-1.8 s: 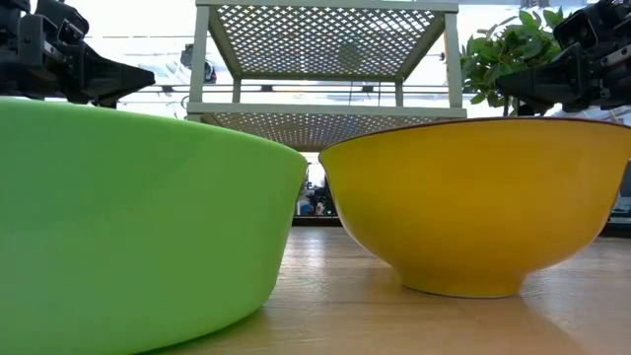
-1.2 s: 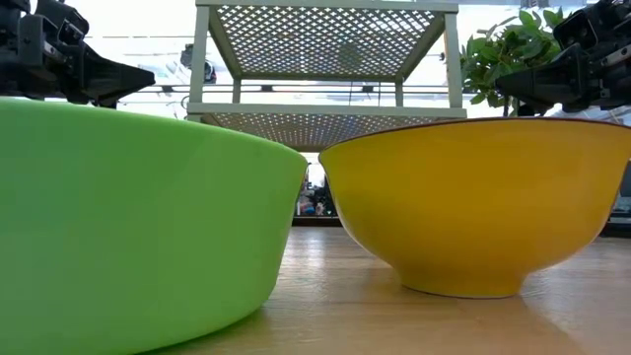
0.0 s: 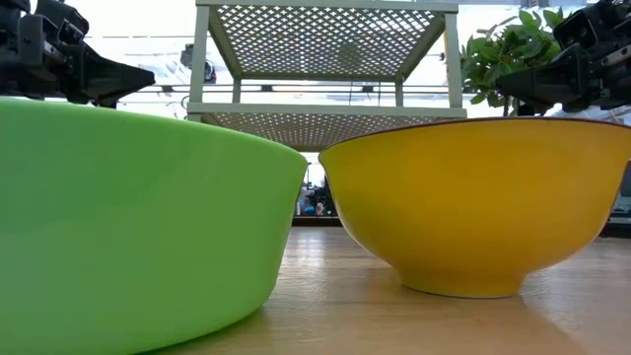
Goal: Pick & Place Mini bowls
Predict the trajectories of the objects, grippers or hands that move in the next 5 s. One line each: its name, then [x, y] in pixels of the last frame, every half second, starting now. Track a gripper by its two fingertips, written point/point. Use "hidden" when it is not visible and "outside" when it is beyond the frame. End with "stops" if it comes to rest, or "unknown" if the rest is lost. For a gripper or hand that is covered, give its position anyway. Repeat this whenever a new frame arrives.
robot's right gripper: [485, 106]/[485, 106] [488, 57]/[488, 57] [484, 55]/[484, 55] [501, 10]/[501, 10] outside outside [613, 30]/[596, 54] outside outside outside outside

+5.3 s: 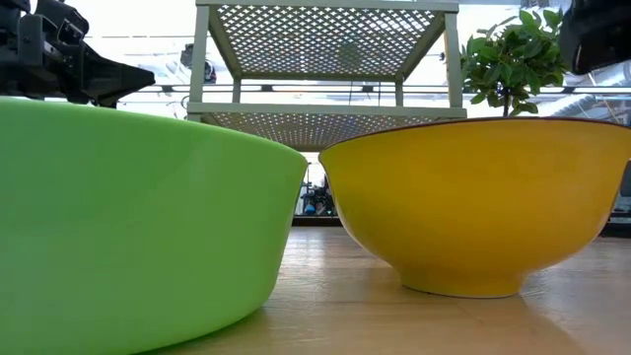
small yellow bowl with floral interior: hidden hidden hidden hidden hidden hidden [308, 2] [259, 13] [273, 21] [276, 18] [277, 12]
robot's left gripper: [154, 78]/[153, 77] [154, 78]/[153, 77] [154, 78]/[153, 77] [154, 78]/[153, 77] [154, 78]/[153, 77] [154, 78]/[153, 77] [154, 78]/[153, 77] [147, 42]/[145, 38] [148, 43]/[146, 40] [149, 34]/[145, 28] outside
robot's right gripper: outside outside outside outside [617, 45]/[615, 47] outside outside [290, 16]/[290, 16] [295, 1]/[295, 1] [300, 0]/[300, 0] outside

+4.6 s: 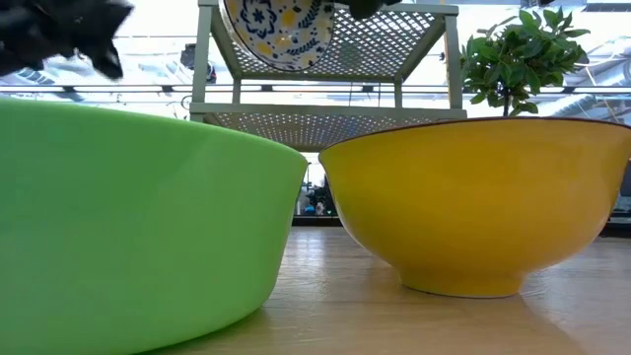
small yellow bowl with floral interior: [277, 18] [277, 10] [278, 0] [281, 0] hidden hidden hidden hidden hidden hidden hidden
robot's left gripper: [133, 4]/outside outside outside outside outside outside outside outside outside outside outside
robot's right gripper: [300, 0]/[300, 0] outside outside outside outside outside outside outside outside outside outside

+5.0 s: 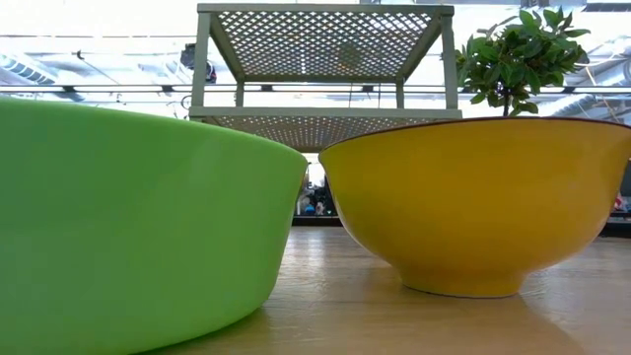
small yellow bowl with floral interior: hidden [262, 0] [265, 0] [268, 1] [270, 5] [272, 9] [280, 12] [279, 12] [284, 13] [290, 15] [293, 16]
robot's left gripper: outside outside [258, 36]/[258, 35] [256, 8]/[256, 7] [252, 32]/[253, 31] [246, 43]/[249, 34] [246, 44]/[252, 23] [247, 39]/[252, 16] [247, 38]/[253, 15] [254, 33]/[262, 9] outside

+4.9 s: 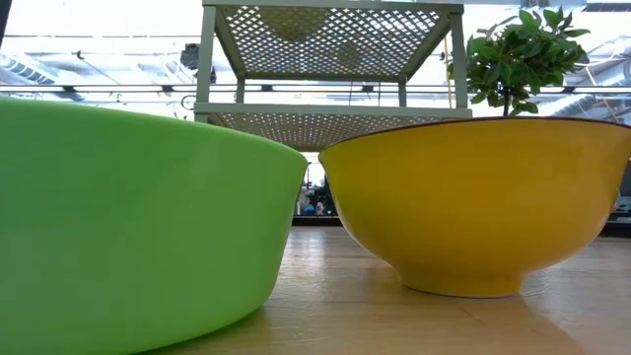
robot's left gripper: [256, 5]/outside outside outside outside outside outside outside stops
robot's right gripper: outside outside outside [411, 20]/[403, 33] [435, 124]/[424, 126] [451, 161]/[436, 162] [470, 202]/[453, 198] [466, 220]/[457, 217] [460, 219]/[455, 218] [452, 170]/[452, 170] [459, 7]/[459, 7]

